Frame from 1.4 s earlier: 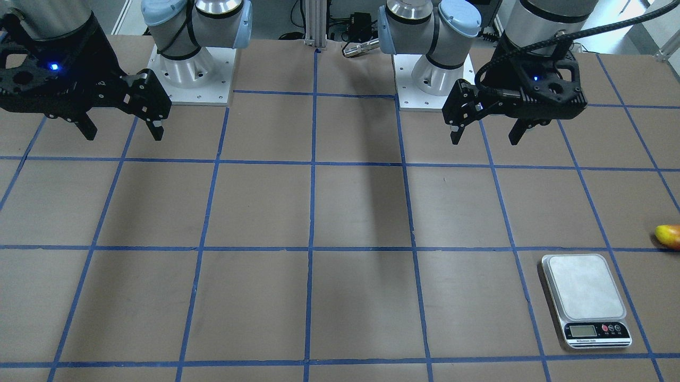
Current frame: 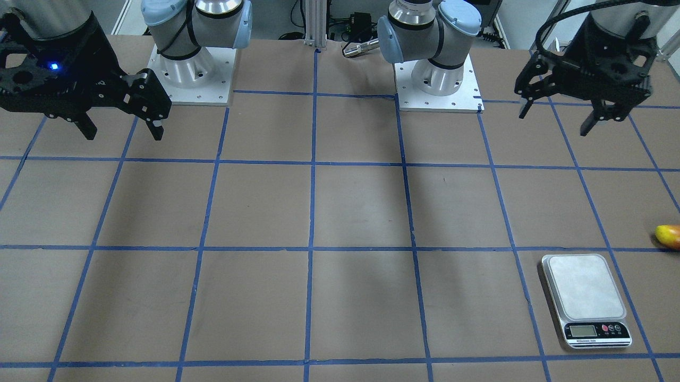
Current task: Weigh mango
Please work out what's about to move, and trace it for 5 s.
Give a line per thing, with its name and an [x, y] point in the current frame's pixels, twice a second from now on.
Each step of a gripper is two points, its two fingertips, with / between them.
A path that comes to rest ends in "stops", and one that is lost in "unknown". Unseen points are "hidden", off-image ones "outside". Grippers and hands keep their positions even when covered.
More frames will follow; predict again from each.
red and yellow mango: [677, 237] [677, 237] [677, 237] [677, 237] [677, 237] [677, 237] [677, 237] [678, 235] [679, 232] [660, 245] [638, 261]
robot's left gripper: [578, 132]/[523, 116] [672, 132]/[619, 107] outside/[679, 132] outside outside outside outside/[671, 222] outside/[670, 225] outside/[674, 227] outside [657, 274]/[645, 247]

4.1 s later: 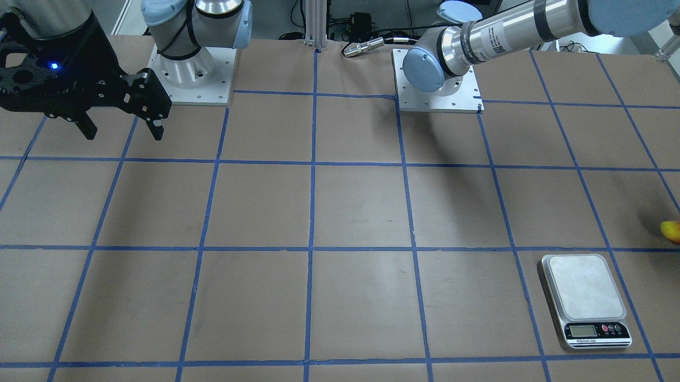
red and yellow mango: [679, 231] [657, 247] [636, 262] [614, 275] [602, 282] [598, 285] stops
robot's left gripper: outside/[677, 227] outside [653, 276]/[641, 249] [617, 293]/[605, 266] [602, 300]/[590, 273] [598, 306]/[583, 274] [619, 288]/[598, 249] [648, 216]/[619, 176] [643, 148]/[604, 113] [625, 132]/[575, 107] [539, 129]/[487, 113]

